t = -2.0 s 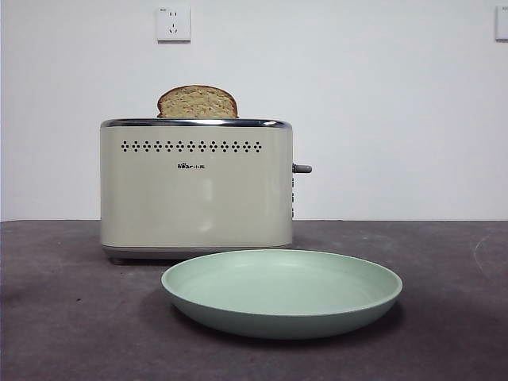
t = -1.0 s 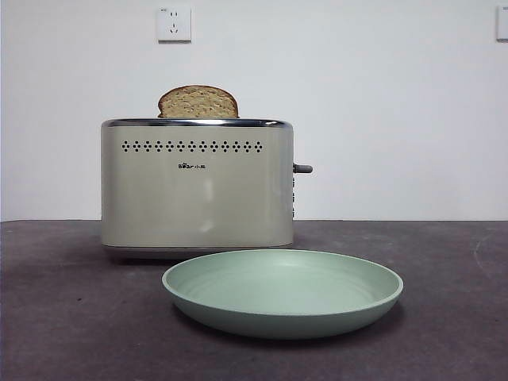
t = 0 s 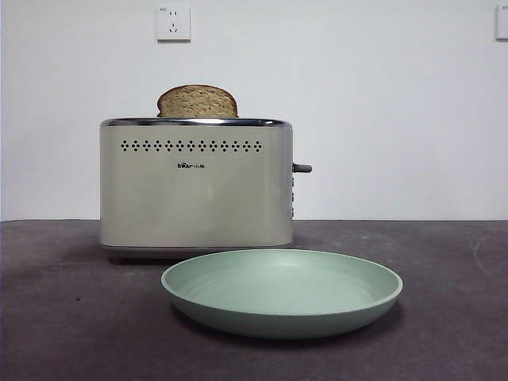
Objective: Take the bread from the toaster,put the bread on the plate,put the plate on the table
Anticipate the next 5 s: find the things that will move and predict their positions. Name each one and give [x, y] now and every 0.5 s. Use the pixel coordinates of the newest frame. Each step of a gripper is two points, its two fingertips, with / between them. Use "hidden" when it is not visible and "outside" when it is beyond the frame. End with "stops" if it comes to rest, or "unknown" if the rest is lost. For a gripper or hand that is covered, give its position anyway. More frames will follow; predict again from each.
slice of bread: [198, 129] [198, 129] [198, 129] [198, 131] [195, 89] [198, 0] hidden hidden [118, 0] hidden hidden
pale green plate: [283, 292] [283, 292] [283, 292] [283, 292] [283, 292] [283, 292] [283, 292] [283, 292] [284, 291] [286, 289] [287, 227]
left gripper: outside [172, 48]/[196, 34] [184, 89]/[202, 88] [192, 115]/[199, 116] [181, 69]/[187, 71] outside outside outside outside outside outside
right gripper: outside outside outside outside [413, 0]/[447, 8] [396, 60]/[441, 103] [375, 146]/[423, 185] [355, 220]/[409, 256] [351, 260]/[397, 287] [366, 275]/[386, 285] [372, 225]/[381, 230]

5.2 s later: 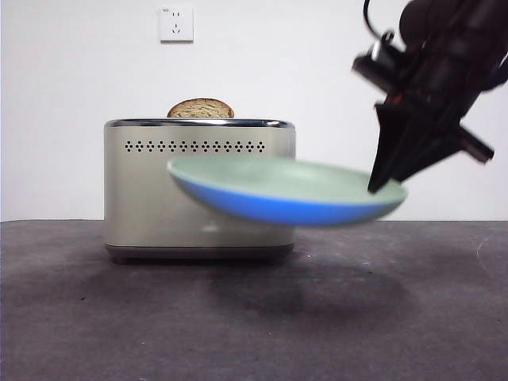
slice of bread: hidden [257, 10] [316, 93] [312, 112] [338, 162] [373, 258] [348, 281] [341, 283] stops
pale green plate: [287, 190] [296, 123] [309, 137] [309, 135] [338, 168] [374, 259] [349, 286] [341, 289] stops
left gripper: outside outside [256, 66]/[267, 53] [244, 99]/[282, 62] outside outside outside outside [88, 15]/[124, 2] [96, 35]/[103, 28] [95, 42]/[99, 35]
right gripper: [371, 192]/[380, 197] [384, 129]/[391, 135] [404, 131]/[412, 136] [397, 129]/[406, 135] [420, 148]/[427, 150] [450, 234]/[458, 236] [408, 270]/[443, 280] [405, 119]/[442, 136] outside outside outside

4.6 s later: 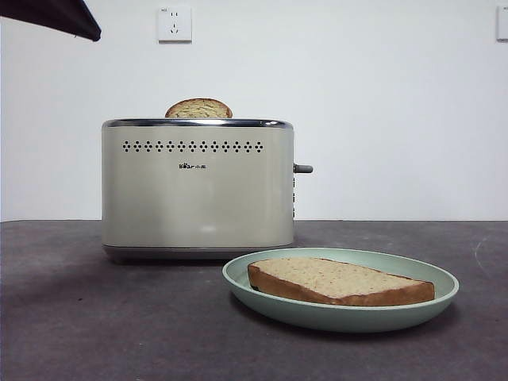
left gripper: [97, 39]/[100, 33] [95, 42]/[98, 35] [78, 21]/[81, 14] outside outside outside outside outside outside outside outside

